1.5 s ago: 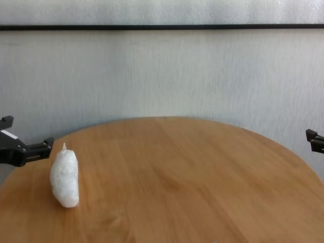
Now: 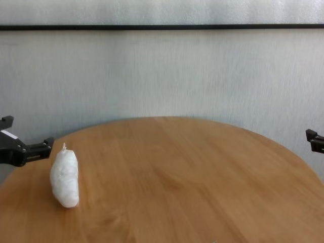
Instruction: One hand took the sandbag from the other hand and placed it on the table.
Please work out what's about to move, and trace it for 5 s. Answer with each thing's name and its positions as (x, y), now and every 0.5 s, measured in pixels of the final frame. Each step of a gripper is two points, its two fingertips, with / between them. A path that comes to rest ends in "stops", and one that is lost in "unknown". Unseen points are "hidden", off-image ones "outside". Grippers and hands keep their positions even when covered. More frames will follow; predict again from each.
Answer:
robot's left gripper: (11, 111)/(49, 132) (11, 111)/(49, 132) (11, 114)/(49, 134) (11, 128)/(51, 142) (19, 143)/(59, 149) (33, 150)/(74, 155) (38, 163)/(80, 168) (40, 169)/(82, 173) (45, 176)/(86, 179) (47, 177)/(88, 181) (48, 179)/(89, 183)

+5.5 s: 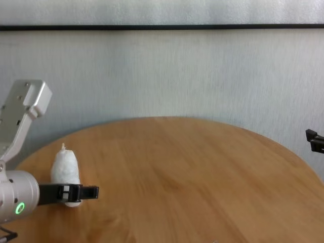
white sandbag: (66, 178) (67, 177) (68, 176) (73, 174) (76, 173) (78, 172) (80, 172) (81, 172) (81, 172) (81, 172) (89, 168)
robot's left gripper: (50, 181)/(90, 185) (50, 183)/(90, 186) (53, 183)/(88, 186) (58, 183)/(82, 185) (61, 183)/(79, 185) (62, 183)/(77, 185) (64, 184)/(76, 184) (65, 184)/(74, 184) (65, 184)/(74, 184) (65, 184)/(74, 184) (75, 180)/(83, 181)

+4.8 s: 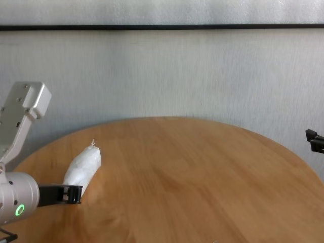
white sandbag: (81, 172) (102, 163) (111, 152) (102, 139) (101, 125) (116, 115) (130, 104) (146, 101) (163, 86) (174, 74) (182, 65)
robot's left gripper: (68, 183)/(77, 184) (87, 174)/(95, 175) (95, 161)/(103, 163) (84, 148)/(92, 150) (84, 134)/(92, 136) (98, 123)/(106, 125) (110, 114)/(118, 116) (125, 109)/(133, 112) (140, 99)/(148, 103) (152, 84)/(160, 88) (156, 80)/(164, 84)

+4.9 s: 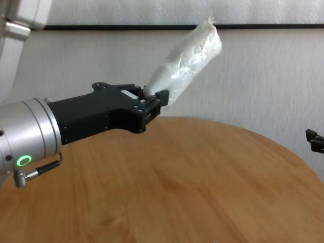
robot's right gripper: (304, 133)/outside (304, 133)/outside (304, 133)/outside (304, 133)/outside (302, 130)/outside (293, 117)/outside (287, 97)/(320, 90) (277, 73)/(302, 75) (254, 58)/(272, 70) (235, 56)/(249, 76) (224, 48)/(238, 74)

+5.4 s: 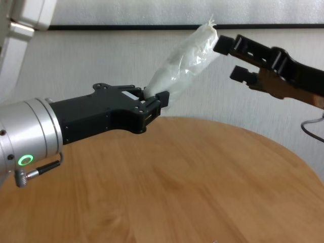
robot's right gripper: (217, 37)/(230, 66) (207, 31)/(220, 62) (198, 30)/(212, 62) (191, 29)/(206, 61) (184, 24)/(199, 57) (178, 27)/(195, 58) (176, 32)/(193, 63) (177, 34)/(192, 61) (179, 38)/(191, 58) stops

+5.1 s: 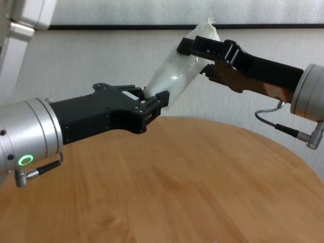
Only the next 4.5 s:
robot's left gripper: (156, 81)/(164, 85) (156, 81)/(164, 85) (156, 81)/(164, 85) (155, 80)/(167, 86) (151, 76)/(174, 89) (145, 74)/(180, 92) (145, 84)/(182, 105) (120, 96)/(156, 117) (82, 85)/(122, 104) (87, 64)/(130, 80)

